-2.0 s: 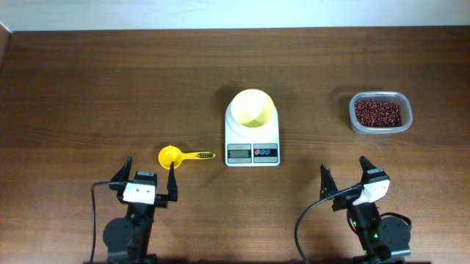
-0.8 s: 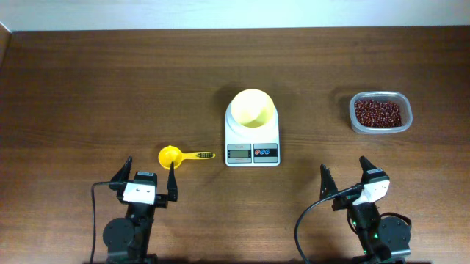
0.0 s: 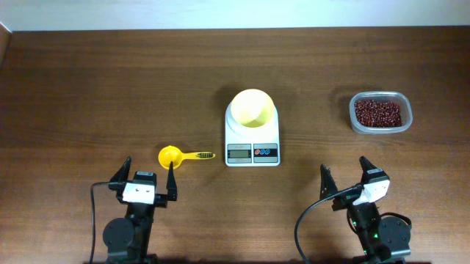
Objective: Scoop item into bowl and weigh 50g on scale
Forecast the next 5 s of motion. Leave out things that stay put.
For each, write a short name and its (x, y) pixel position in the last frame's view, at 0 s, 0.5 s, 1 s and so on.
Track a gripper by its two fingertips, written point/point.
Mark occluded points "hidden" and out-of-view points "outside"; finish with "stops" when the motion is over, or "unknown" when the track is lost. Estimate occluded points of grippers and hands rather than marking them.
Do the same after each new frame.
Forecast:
robot's left gripper: (130, 159)/(170, 163) (126, 155)/(168, 158) (118, 153)/(161, 154) (117, 153)/(161, 154) (117, 153)/(161, 154) (115, 152)/(160, 153) (122, 156)/(164, 157) (110, 128)/(153, 127) (162, 118)/(194, 125) (188, 112)/(211, 127) (117, 107)/(155, 89)

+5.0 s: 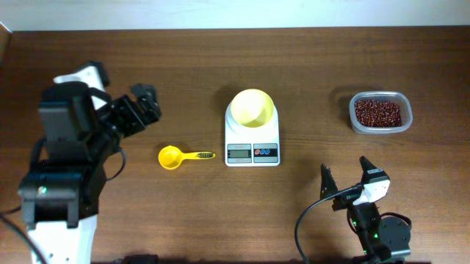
yellow measuring scoop: (184, 156) (184, 156) (184, 156) (184, 156) (184, 156) (183, 155) (181, 148) (174, 131) (173, 109) (178, 103) (195, 117)
robot's left gripper: (117, 107)/(155, 89) (133, 157)/(149, 122) (163, 175)/(169, 152) (157, 176)/(163, 155) (164, 177)/(169, 160) (167, 174)/(170, 160) (168, 167)/(168, 167) (154, 138)/(154, 138) (150, 113)/(150, 113) (157, 107)/(157, 107) (175, 129)/(175, 129)

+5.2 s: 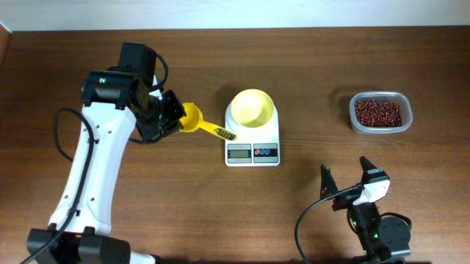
yellow measuring scoop: (202, 122) (204, 125) (221, 125) (235, 112) (238, 103) (237, 103) (235, 101) (226, 101) (224, 106) (236, 114) (249, 118)
robot's left gripper: (181, 126)/(181, 126) (185, 138)/(185, 138) (200, 140)/(200, 140) (216, 116)/(216, 116) (218, 109)/(218, 109) (216, 108)/(216, 108) (216, 108)/(216, 108) (198, 109)/(198, 109) (206, 112)/(206, 112) (219, 114)/(219, 114) (226, 115)/(226, 115)
robot's right gripper: (324, 165)/(360, 158) (324, 165)/(360, 158) (324, 166)/(360, 158) (324, 166)/(360, 158) (327, 163)/(364, 156) (326, 163)/(348, 153) (330, 157)/(355, 150) (307, 133)/(330, 129) (287, 134)/(298, 129) (258, 145)/(267, 137) (263, 133)/(271, 129)

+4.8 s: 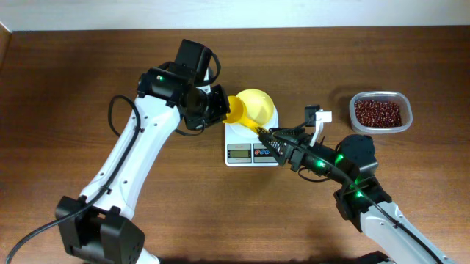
yellow measuring scoop: (245, 118) (255, 117) (257, 117) (258, 118) (260, 120) stops
robot's left gripper: (225, 116)/(225, 116) (236, 114)/(236, 114) (238, 114)/(238, 114) (238, 114)/(238, 114) (241, 116)/(241, 116) stops
robot's right gripper: (261, 136)/(269, 131) (264, 131)/(271, 128) stops

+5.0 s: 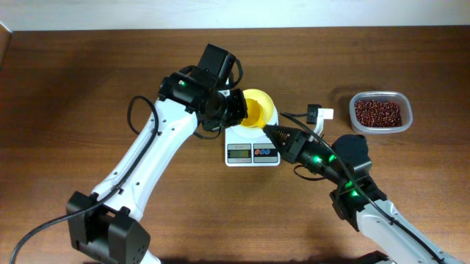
yellow measuring scoop: (261, 122) (263, 121) (291, 112) (318, 103) (323, 104) (318, 112) (319, 111) (329, 97) (335, 87) stops
robot's left gripper: (241, 118)/(242, 118) (227, 122)/(257, 112) (225, 122)/(260, 111) (225, 122)/(260, 111) (226, 121)/(260, 109) (224, 114)/(254, 104) (237, 95)/(240, 94) (231, 104)/(231, 104) (233, 138)/(233, 138) (223, 143)/(223, 143) (247, 147)/(247, 147)
robot's right gripper: (266, 129)/(266, 129) (268, 128)/(268, 128) (293, 114)/(293, 114) (324, 113)/(324, 113) (337, 114)/(337, 114) (325, 119)/(325, 119) (324, 123)/(324, 123) (335, 106)/(335, 106) (340, 93)/(341, 93) stops

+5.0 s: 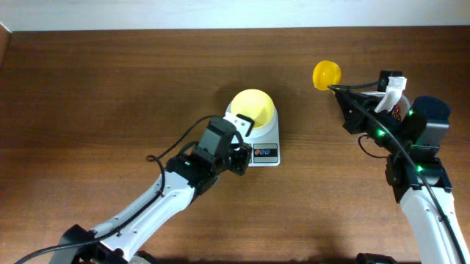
yellow measuring scoop: (334, 87) (333, 87) (333, 87) (334, 87) (334, 86) (338, 82) (357, 63) (376, 43) stops
robot's left gripper: (247, 147)/(247, 147) (254, 150)/(254, 150) (259, 149)/(259, 149) (259, 148)/(259, 148) (260, 149)/(260, 149) (248, 123)/(248, 123) (121, 35)/(121, 35) (148, 32)/(148, 32) (160, 85)/(198, 97) (191, 125)/(214, 158) (186, 121)/(202, 157)
robot's right gripper: (339, 92)/(339, 92) (338, 93)/(338, 93) (338, 93)/(338, 93) (338, 93)/(338, 93) (338, 93)/(338, 93) (343, 80)/(343, 80) (369, 56)/(369, 56) (376, 53)/(377, 53) stops

